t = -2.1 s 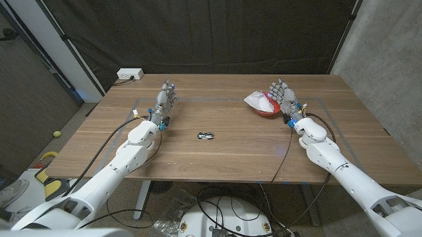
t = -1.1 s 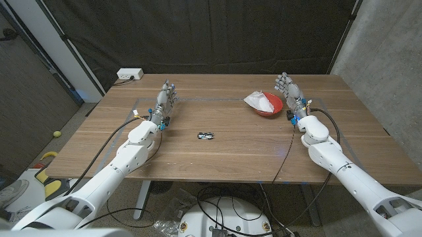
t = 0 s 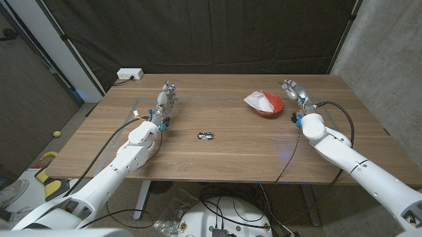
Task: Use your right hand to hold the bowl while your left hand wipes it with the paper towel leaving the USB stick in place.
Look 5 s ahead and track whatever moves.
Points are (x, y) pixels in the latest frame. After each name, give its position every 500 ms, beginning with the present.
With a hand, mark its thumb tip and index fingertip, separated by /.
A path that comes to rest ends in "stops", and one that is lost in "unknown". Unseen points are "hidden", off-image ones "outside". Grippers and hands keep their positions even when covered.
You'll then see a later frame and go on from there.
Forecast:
white paper towel: (259, 101) (259, 101) (259, 101) (259, 101) (259, 101) (259, 101) (259, 102) (259, 106) (260, 111) (259, 111) (255, 110)
left hand: (167, 80)/(173, 86) (167, 81)/(173, 86) (166, 82)/(172, 86) (166, 81)/(172, 87) (165, 81)/(171, 87) (164, 81)/(171, 87) (165, 81)/(171, 87) (165, 82)/(171, 88) (164, 82)/(171, 87) (173, 82)/(174, 84) (188, 83)/(183, 80)
right hand: (282, 84)/(280, 82) (280, 89)/(280, 87) (278, 93)/(284, 89) (276, 97)/(284, 93) (276, 100)/(284, 96) (276, 102)/(284, 100) (276, 104)/(283, 103) (277, 106)/(283, 105) (277, 105)/(282, 107) (274, 101)/(279, 104) (271, 97)/(275, 101)

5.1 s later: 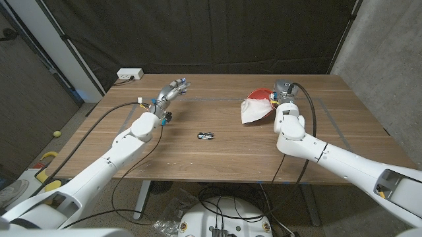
red bowl: (261, 103) (257, 98) (252, 94) (250, 92) (248, 90) (246, 87) (244, 84) (242, 81) (241, 81) stops
white paper towel: (255, 110) (249, 105) (245, 101) (243, 99) (241, 97) (238, 95) stops
left hand: (190, 84)/(184, 80) (198, 85)/(189, 73) (207, 89)/(196, 64) (212, 93)/(212, 65) (215, 99)/(226, 73) (218, 100)/(231, 79) (220, 98)/(232, 81) (222, 91)/(228, 84) (222, 91)/(229, 83) (223, 94)/(235, 78) (226, 99)/(241, 80)
right hand: (270, 97)/(274, 101) (266, 92)/(270, 96) (261, 89)/(265, 92) (259, 88)/(263, 90) (258, 86)/(262, 87) (256, 83)/(261, 83) (255, 80)/(260, 77) (253, 78)/(258, 73) (252, 77)/(257, 72) stops

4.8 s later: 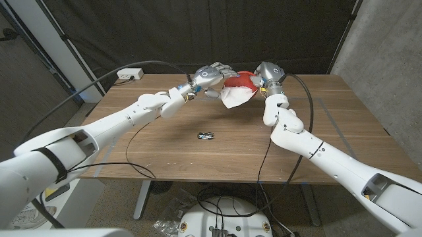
red bowl: (240, 85) (238, 82) (238, 79) (238, 75) (238, 75) (242, 84) (243, 83) (242, 81) (239, 80) (236, 80) (235, 79)
white paper towel: (236, 95) (234, 92) (228, 87) (225, 80) (220, 72) (213, 67) (203, 64) (200, 64) (202, 65) (204, 66) (206, 66)
left hand: (223, 97)/(238, 75) (230, 101)/(239, 85) (234, 98)/(233, 88) (230, 88)/(228, 78) (218, 80)/(226, 72) (212, 71)/(220, 64) (203, 67)/(210, 60) (201, 65)/(206, 60) (204, 66)/(207, 61) (208, 67)/(208, 63) (212, 68)/(209, 64)
right hand: (251, 78)/(255, 73) (248, 75)/(252, 71) (248, 73)/(253, 70) (250, 73)/(255, 69) (250, 76)/(255, 74) (254, 80)/(258, 81) (254, 82)/(259, 85) (252, 82)/(258, 86) (249, 80)/(255, 86) (245, 79)/(252, 85) (243, 79)/(250, 85)

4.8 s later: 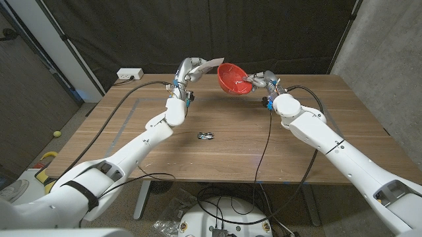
red bowl: (235, 79) (234, 79) (234, 80) (237, 79) (243, 78) (243, 74) (234, 73) (234, 72) (233, 72) (241, 73) (243, 74)
white paper towel: (205, 67) (207, 66) (209, 65) (212, 66) (214, 67) (215, 65) (212, 61) (214, 58) (217, 56) (222, 55) (225, 57)
left hand: (210, 67)/(208, 64) (213, 68)/(211, 65) (216, 69)/(213, 66) (220, 70)/(216, 66) (224, 70)/(218, 66) (224, 69)/(219, 65) (219, 65)/(215, 60) (221, 63)/(217, 58) (223, 61)/(220, 56) (231, 60)/(227, 54) (234, 62)/(229, 56)
right hand: (243, 78)/(251, 85) (243, 79)/(250, 85) (243, 80)/(250, 86) (247, 80)/(253, 86) (253, 80)/(257, 86) (251, 80)/(254, 86) (242, 78)/(247, 86) (241, 78)/(246, 85) (240, 77)/(245, 85) (249, 79)/(250, 87) (252, 80)/(252, 88)

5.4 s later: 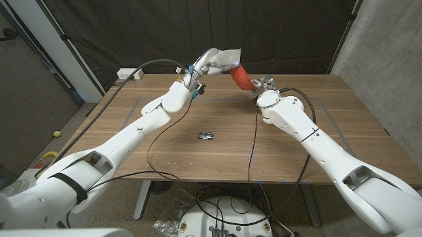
red bowl: (243, 76) (243, 78) (246, 78) (251, 77) (254, 78) (254, 86) (253, 94) (254, 102) (254, 105) stops
white paper towel: (226, 59) (221, 62) (211, 58) (205, 58) (202, 64) (200, 74) (198, 82) (199, 89) (200, 99) (200, 113) (200, 116)
left hand: (235, 65)/(231, 59) (228, 66)/(226, 59) (213, 61)/(217, 54) (204, 62)/(212, 54) (201, 68)/(208, 62) (201, 77)/(205, 71) (199, 85)/(202, 79) (199, 93)/(201, 85) (201, 103)/(207, 88) (204, 107)/(212, 84) (207, 101)/(212, 76)
right hand: (251, 81)/(253, 88) (253, 81)/(255, 87) (258, 80)/(261, 85) (264, 78)/(267, 82) (267, 78)/(271, 82) (267, 83)/(271, 87) (266, 88)/(270, 93) (265, 93)/(270, 98) (266, 96)/(271, 100) (266, 92)/(275, 97) (263, 89)/(273, 92)

